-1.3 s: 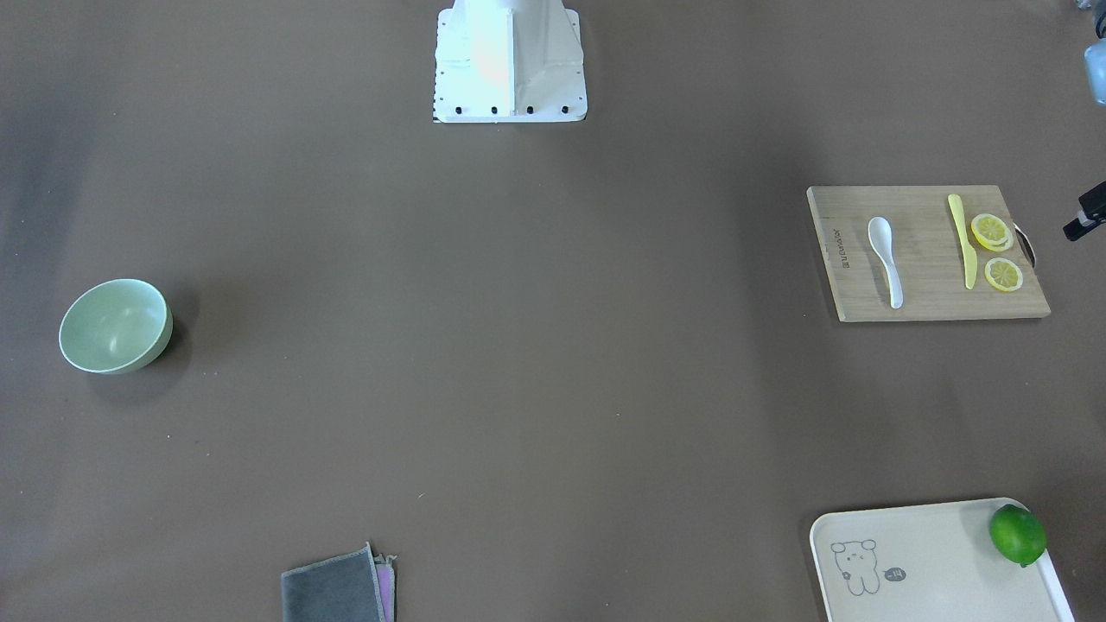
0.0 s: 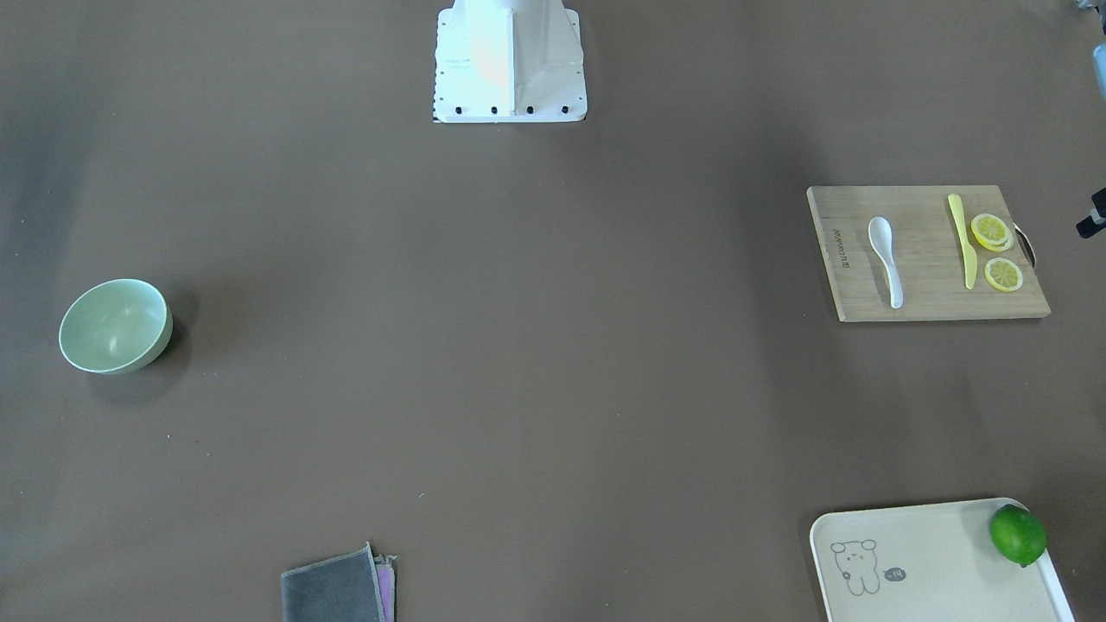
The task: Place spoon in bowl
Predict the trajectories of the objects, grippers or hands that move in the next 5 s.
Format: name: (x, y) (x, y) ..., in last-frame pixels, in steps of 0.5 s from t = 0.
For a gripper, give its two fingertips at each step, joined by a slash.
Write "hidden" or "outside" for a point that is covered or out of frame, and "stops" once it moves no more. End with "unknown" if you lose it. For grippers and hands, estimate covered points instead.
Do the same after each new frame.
light green bowl: (116, 327) (116, 327) (116, 327) (116, 327) (116, 327) (147, 322) (210, 312) (272, 303) (336, 291) (400, 274) (464, 258)
white spoon: (885, 257) (885, 257) (885, 257) (885, 257) (885, 257) (885, 257) (884, 257) (883, 257) (850, 254) (771, 247) (691, 240)
robot's left gripper: outside/(1082, 235) outside/(1079, 240) (1087, 267)/(1031, 261) (989, 288)/(932, 281) (953, 303)/(894, 296) (952, 301)/(894, 294) (928, 291)/(874, 287) (909, 282)/(871, 280) (890, 281)/(877, 280) (862, 275)/(851, 274) (737, 273)/(727, 273)
robot's right gripper: outside outside outside (73, 312)/(6, 316) (82, 327)/(20, 329) (84, 329)/(56, 332) (108, 324)/(106, 324) (205, 312)/(203, 312) (318, 285)/(316, 285) (428, 256)/(425, 256) (465, 237)/(461, 237)

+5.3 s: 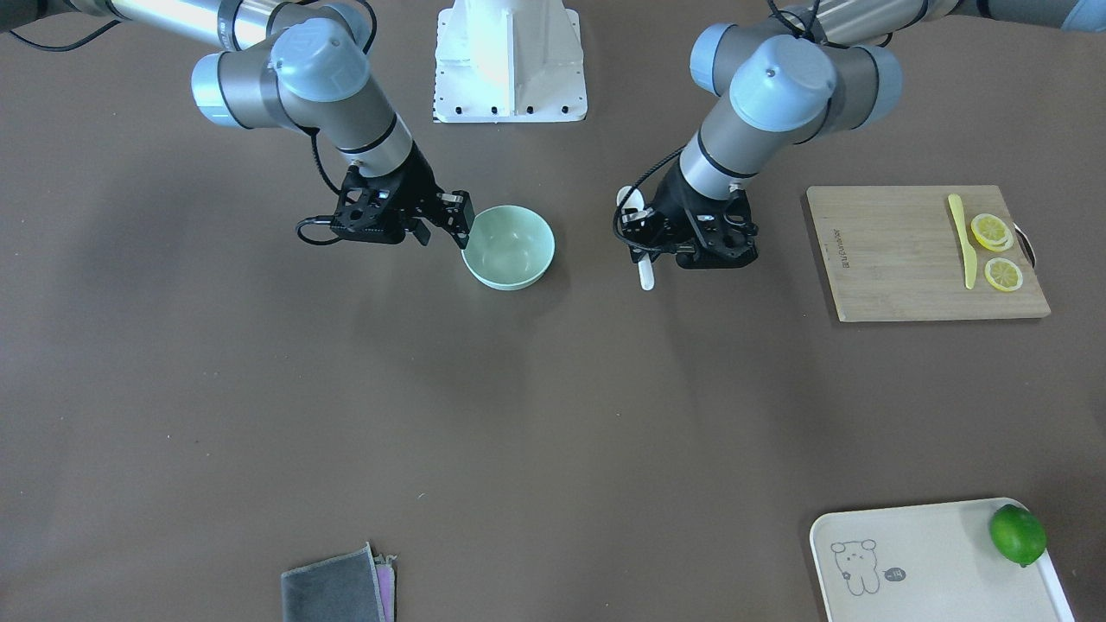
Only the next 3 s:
white spoon: (636, 235) (586, 249) (536, 264) (510, 271) stops
robot's left gripper: (649, 257)/(638, 257) (553, 250)/(541, 250) (556, 251)/(504, 253) (701, 253)/(639, 246) (956, 257)/(890, 241) (1097, 227)/(1029, 211) outside/(1075, 201)
robot's right gripper: (461, 242)/(429, 240) (323, 245)/(267, 244) (217, 252)/(158, 253) (113, 256)/(50, 262) (12, 257)/outside outside outside

